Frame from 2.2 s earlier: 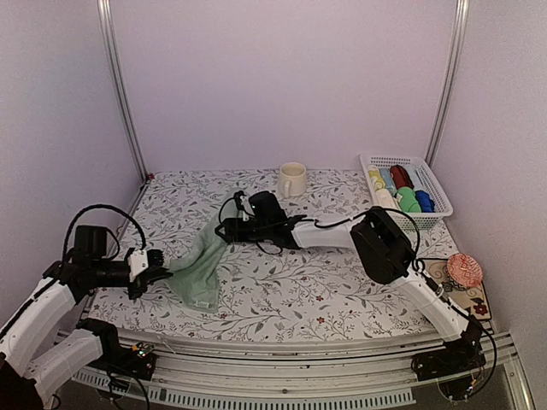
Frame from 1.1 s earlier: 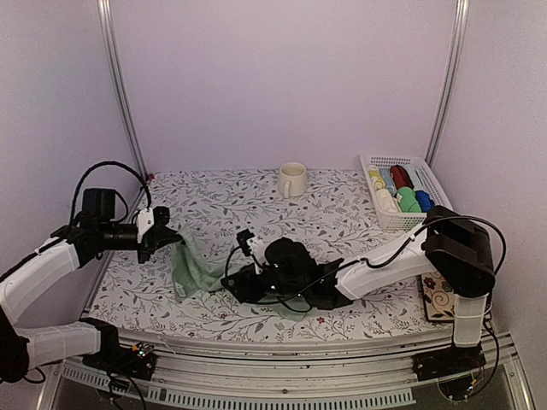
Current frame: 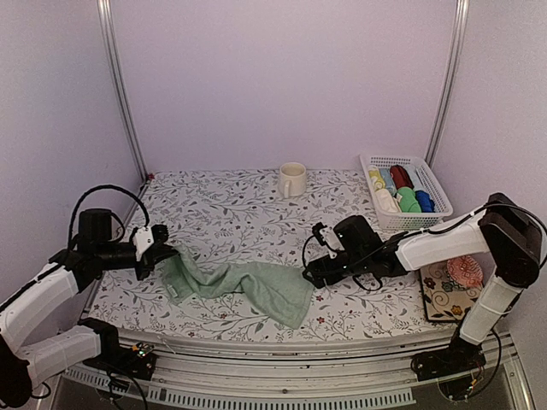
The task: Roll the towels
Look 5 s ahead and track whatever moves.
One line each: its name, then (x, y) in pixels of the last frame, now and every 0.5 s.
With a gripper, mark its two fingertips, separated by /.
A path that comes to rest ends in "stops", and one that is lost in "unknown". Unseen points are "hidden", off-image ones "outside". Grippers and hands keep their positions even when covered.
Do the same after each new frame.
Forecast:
light green panda towel: (244, 284) (244, 284) (245, 285) (248, 287) (258, 286) (259, 287) (257, 288) (259, 286) (261, 285) (263, 285) (266, 284)
robot's left gripper: (177, 251)/(177, 251) (176, 252)/(176, 252) (176, 251)/(176, 251) (174, 248)/(177, 258) (174, 257)/(178, 289) (176, 276)/(175, 296) (176, 285)/(173, 309) (172, 295)/(170, 319) (175, 299)/(172, 321) (175, 304)/(173, 318) (175, 307)/(175, 308)
robot's right gripper: (304, 274)/(327, 264) (297, 274)/(315, 265) (300, 274)/(310, 269) (309, 274)/(309, 274) (314, 263)/(315, 262) (315, 264)/(316, 263) (316, 263)/(317, 263) (318, 261)/(319, 261) (322, 255)/(323, 255) stops

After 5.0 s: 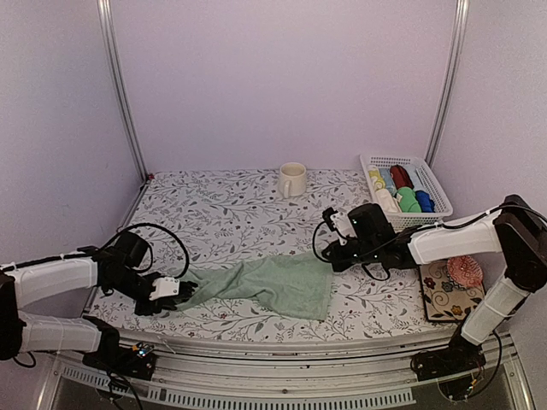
light green panda towel: (266, 284) (269, 257) (263, 244) (264, 254) (275, 257) (282, 255) (281, 258) (279, 261) (279, 264) (279, 267) (278, 255)
robot's left gripper: (175, 307)/(175, 308) (166, 212)/(167, 213) (156, 211)/(156, 211) (153, 225)/(153, 225) (169, 226)/(169, 226) (192, 227)/(192, 227) (193, 226)/(193, 226) (194, 233)/(194, 234) (194, 248)/(194, 248) (193, 266)/(193, 266) (183, 227)/(183, 227)
robot's right gripper: (324, 252)/(325, 252) (341, 208)/(341, 208) (372, 200)/(373, 200) (367, 204)/(367, 204) (369, 215)/(370, 215) (355, 203)/(355, 202) (349, 206)/(350, 205) (353, 216)/(354, 216) (356, 228)/(357, 228) (359, 239)/(360, 239) (367, 207)/(368, 206)

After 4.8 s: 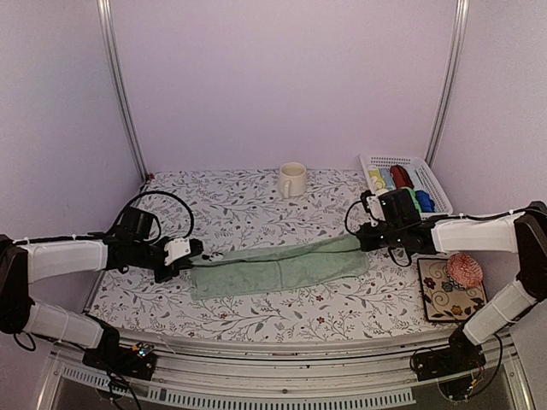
light green panda towel: (279, 267) (277, 240) (274, 256) (271, 266) (270, 263) (270, 263) (270, 263) (271, 267) (270, 273) (270, 276) (271, 279)
robot's left gripper: (192, 265)/(192, 265) (169, 217)/(169, 217) (161, 218)/(161, 219) (184, 238)/(184, 238) (187, 229)/(188, 229) (187, 227)/(187, 228) (186, 225)/(186, 226) (185, 237)/(185, 237) (184, 252)/(184, 252) (183, 263)/(183, 263) (181, 273)/(181, 274)
robot's right gripper: (359, 234)/(360, 234) (378, 190)/(379, 190) (358, 208)/(358, 207) (345, 219)/(346, 219) (345, 220)/(346, 220) (345, 229)/(346, 228) (346, 226)/(347, 226) (346, 228)/(347, 228) (343, 241)/(344, 241) (350, 255)/(351, 255) (357, 268)/(358, 268)

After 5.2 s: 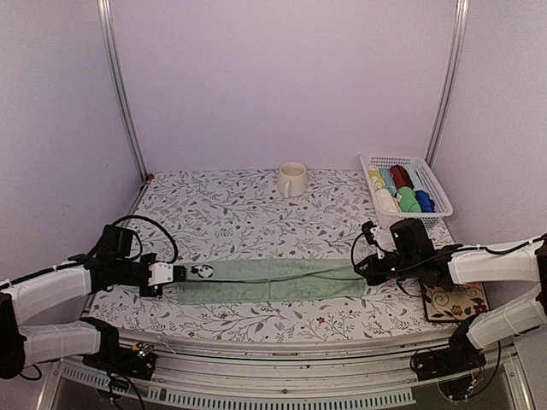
robot's left gripper: (180, 278)/(180, 279) (181, 290)/(181, 291) (180, 295)/(180, 295) (181, 291)/(178, 311) (182, 265)/(179, 302) (191, 267)/(191, 271) (196, 279)/(196, 279) (194, 278)/(194, 281) (185, 246)/(194, 274) (170, 221)/(186, 249) (173, 222)/(188, 250)
robot's right gripper: (355, 269)/(356, 268) (360, 276)/(361, 275) (358, 288)/(359, 287) (355, 290)/(365, 287) (354, 274)/(376, 268) (349, 270)/(359, 269) (345, 266)/(353, 266) (342, 258)/(350, 257) (348, 212)/(376, 211) (348, 225)/(376, 222) (356, 265)/(380, 266)

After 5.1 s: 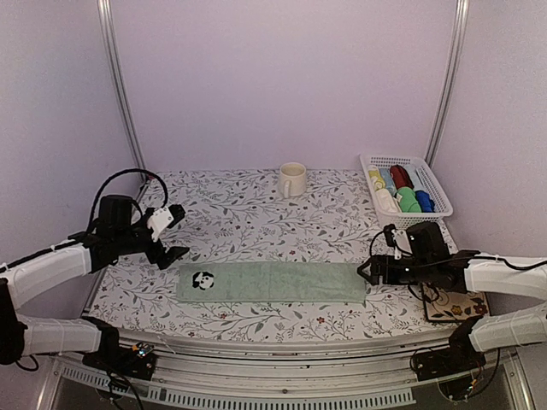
light green panda towel: (271, 282) (271, 282) (271, 282) (271, 282) (276, 281) (280, 281) (267, 281) (260, 281) stops
robot's left gripper: (172, 221)/(188, 250) (171, 221)/(187, 250) (169, 219)/(186, 248) (167, 217)/(184, 247) (167, 218)/(185, 248) (169, 221)/(186, 251) (165, 219)/(184, 247) stops
robot's right gripper: (358, 270)/(381, 271) (356, 285)/(377, 288) (345, 281)/(363, 285) (348, 283)/(350, 284) (375, 256)/(377, 256) (333, 262)/(334, 262) (263, 262)/(264, 262) (244, 269)/(245, 269) (233, 268)/(234, 267) (229, 273)/(230, 273) (230, 277)/(231, 276)

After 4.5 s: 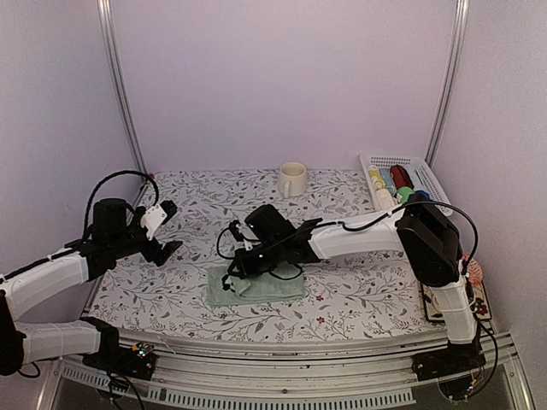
light green panda towel: (256, 282) (256, 282) (251, 282) (245, 282) (245, 282) (245, 282) (245, 282) (253, 284) (261, 286) (268, 287) (268, 287)
robot's left gripper: (160, 217)/(181, 243) (161, 218)/(181, 244) (162, 219)/(182, 245) (163, 220)/(183, 246) (176, 230)/(191, 255) (184, 238)/(196, 258) (186, 251)/(197, 268) (186, 249)/(198, 265) (186, 250)/(197, 267) (187, 249)/(197, 267) (212, 253)/(213, 281)
robot's right gripper: (229, 273)/(230, 273) (230, 277)/(232, 276) (218, 272)/(222, 271) (212, 281)/(225, 277) (260, 269)/(281, 262) (277, 283)/(302, 274) (280, 278)/(298, 273) (287, 276)/(290, 275) (304, 285)/(305, 284) (309, 287)/(318, 288) (296, 258)/(305, 257)

